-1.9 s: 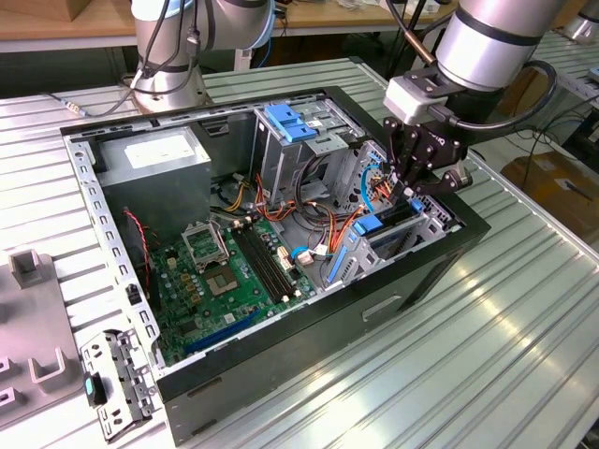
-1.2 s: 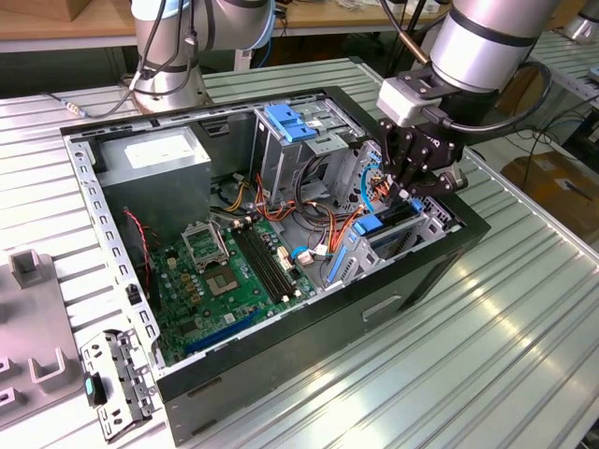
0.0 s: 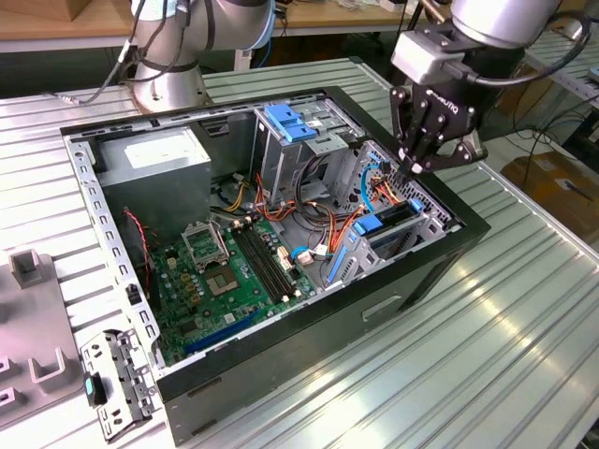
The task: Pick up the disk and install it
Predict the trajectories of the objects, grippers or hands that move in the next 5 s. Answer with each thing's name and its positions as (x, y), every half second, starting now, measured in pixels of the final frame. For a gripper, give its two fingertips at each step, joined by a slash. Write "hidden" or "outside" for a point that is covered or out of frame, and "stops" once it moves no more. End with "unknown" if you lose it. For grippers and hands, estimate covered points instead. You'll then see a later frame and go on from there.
gripper: (407, 179)/(407, 179) (399, 166)/(399, 166) (392, 160)/(392, 160) (383, 153)/(383, 153) (381, 151)/(384, 154) (385, 153)/(396, 160) (383, 155)/(394, 162) (380, 161)/(391, 168) (384, 168)/(388, 171) (385, 174)/(388, 176) (386, 180)/(389, 182)

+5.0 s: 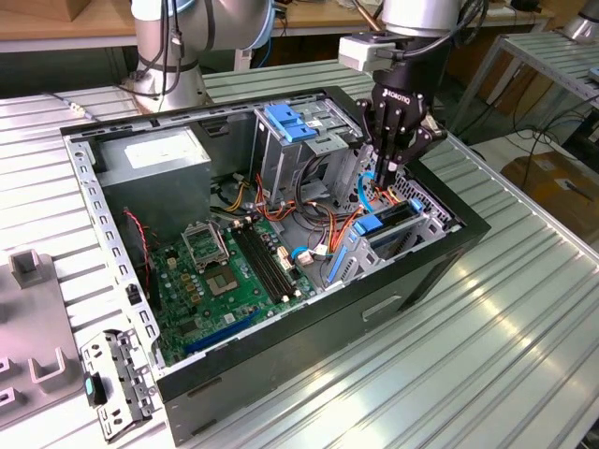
gripper: (386, 180)/(389, 182) (390, 187)/(394, 190) (390, 190)/(394, 192) (392, 193)/(395, 196) (392, 193)/(395, 196) stops

